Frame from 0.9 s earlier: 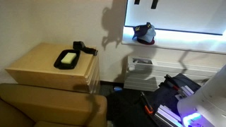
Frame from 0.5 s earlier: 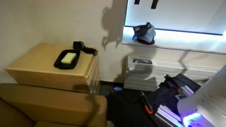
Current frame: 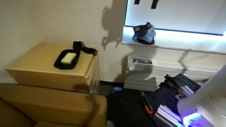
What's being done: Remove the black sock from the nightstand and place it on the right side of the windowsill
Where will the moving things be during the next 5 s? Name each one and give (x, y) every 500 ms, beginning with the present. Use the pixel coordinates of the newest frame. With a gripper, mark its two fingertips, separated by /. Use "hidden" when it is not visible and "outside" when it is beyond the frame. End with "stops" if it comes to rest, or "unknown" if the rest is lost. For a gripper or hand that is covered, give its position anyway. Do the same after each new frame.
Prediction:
gripper: (152, 8)/(137, 4) (127, 17)/(112, 15) (113, 21)/(97, 19) (104, 28)/(91, 29) (97, 28)/(85, 28) (93, 29)/(80, 28) (88, 34)/(77, 33) (87, 37)/(76, 36) (89, 44)/(79, 44) (87, 45)/(80, 45) (85, 45)/(84, 45)

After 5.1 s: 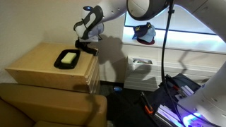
black sock: (86, 49) (98, 33) (110, 17) (122, 6) (137, 4) (152, 1) (144, 16) (140, 35) (142, 35) (154, 25) (164, 23)
gripper: (86, 45)/(85, 45) (93, 36)/(93, 36) (104, 11)/(104, 11) outside outside outside (143, 7)/(143, 7) (141, 34)/(141, 34) (142, 33)/(142, 33) (158, 17)/(158, 17) (167, 18)/(167, 18)

